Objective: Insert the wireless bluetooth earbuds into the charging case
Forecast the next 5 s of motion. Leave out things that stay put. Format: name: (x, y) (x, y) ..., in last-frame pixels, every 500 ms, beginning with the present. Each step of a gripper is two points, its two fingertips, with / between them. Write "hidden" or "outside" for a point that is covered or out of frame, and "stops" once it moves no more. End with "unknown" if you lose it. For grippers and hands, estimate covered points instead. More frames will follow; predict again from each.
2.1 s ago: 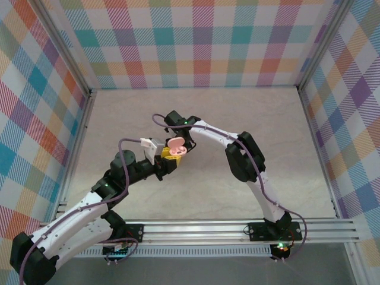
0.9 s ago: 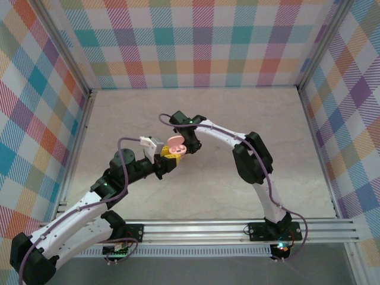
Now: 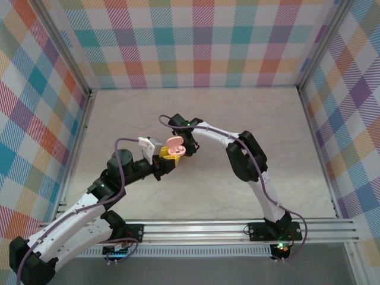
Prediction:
pink charging case: (176, 147) (175, 147) (175, 147) (175, 147) (175, 147) (175, 148) (175, 147) (176, 146) (180, 143) (185, 141) (189, 139)
pink earbud: (173, 150) (172, 151) (172, 150) (172, 150) (172, 150) (172, 152) (171, 152) (173, 150) (177, 147) (182, 145) (185, 142)
robot's left gripper: (174, 152)/(178, 156) (173, 152)/(177, 157) (172, 152)/(177, 157) (172, 152)/(177, 157) (172, 152)/(177, 157) (173, 153)/(177, 158) (172, 153)/(177, 158) (173, 152)/(177, 157) (176, 150)/(181, 154) (183, 145)/(187, 150) (187, 143)/(191, 149)
robot's right gripper: (174, 157)/(181, 156) (175, 156)/(182, 155) (176, 149)/(183, 146) (176, 156)/(182, 153) (177, 155)/(182, 153) (180, 155)/(184, 154) (192, 144)/(196, 144) (203, 134)/(207, 135) (201, 134)/(204, 135) (190, 140)/(193, 140) (184, 137)/(188, 137)

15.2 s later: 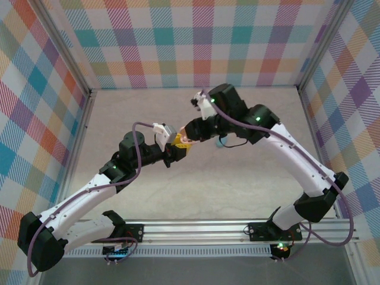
pink charging case: (189, 135) (188, 136) (189, 138) (189, 138) (189, 137) (189, 134) (189, 132) (185, 133) (178, 143) (179, 154) (182, 151)
robot's left gripper: (186, 139)/(190, 145) (186, 140)/(190, 146) (186, 140)/(190, 146) (186, 139)/(190, 145) (186, 139)/(190, 145) (189, 133)/(193, 138) (185, 130)/(194, 141) (167, 134)/(184, 147) (148, 151)/(168, 155) (151, 155)/(170, 154) (154, 154)/(171, 152)
robot's right gripper: (186, 132)/(191, 130) (191, 117)/(196, 117) (189, 127)/(193, 127) (194, 129)/(200, 130) (190, 134)/(195, 140) (188, 130)/(190, 136) (188, 130)/(190, 134) (183, 129)/(185, 133) (174, 146)/(178, 148) (174, 153)/(178, 154) (177, 152)/(184, 153)

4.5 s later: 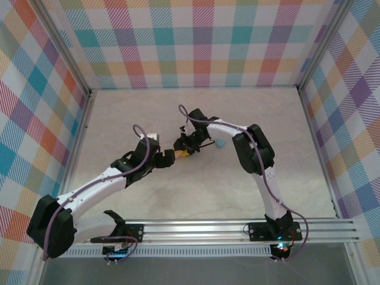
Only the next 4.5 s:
robot's left gripper: (151, 155)/(170, 154) (154, 154)/(171, 152) (159, 157)/(176, 155) (160, 143)/(180, 145) (136, 133)/(158, 137) (116, 149)/(138, 149) (120, 147)/(141, 148) (121, 138)/(142, 137) (121, 141)/(141, 140) (122, 141)/(142, 140)
robot's right gripper: (174, 153)/(178, 154) (177, 152)/(184, 153) (182, 150)/(191, 150) (185, 135)/(196, 134) (207, 126)/(227, 123) (240, 139)/(261, 138) (248, 134)/(269, 133) (256, 137)/(276, 139) stops

